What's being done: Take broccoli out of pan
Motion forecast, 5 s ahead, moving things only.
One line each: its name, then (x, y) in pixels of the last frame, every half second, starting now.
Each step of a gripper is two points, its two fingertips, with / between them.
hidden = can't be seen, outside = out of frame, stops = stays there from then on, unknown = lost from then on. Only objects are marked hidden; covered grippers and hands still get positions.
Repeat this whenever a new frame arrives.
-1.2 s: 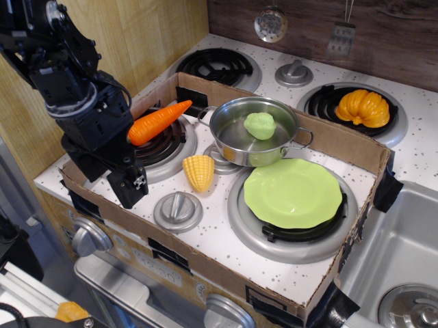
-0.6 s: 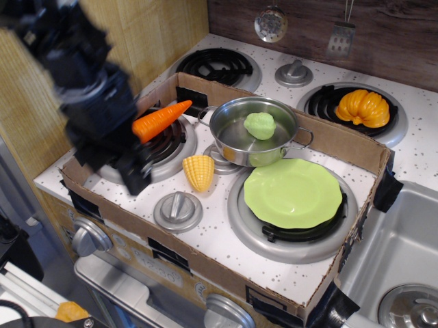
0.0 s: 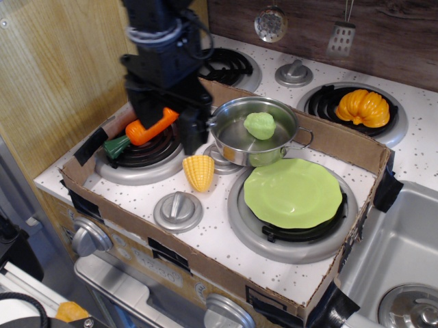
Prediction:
green toy broccoli: (260, 126) (260, 126) (260, 126) (260, 126) (260, 126) (260, 126) (260, 126) (262, 126) (269, 131) (278, 143) (288, 155)
black robot gripper: (149, 128)/(190, 154) (182, 110)/(221, 133) (203, 105)/(240, 128) (216, 110)/(251, 134) (223, 116)/(257, 139) (229, 122)/(262, 145) (233, 123)/(266, 145) (240, 126)/(265, 144) (248, 135)/(268, 148) (259, 149)/(284, 162) (271, 163)/(300, 175)

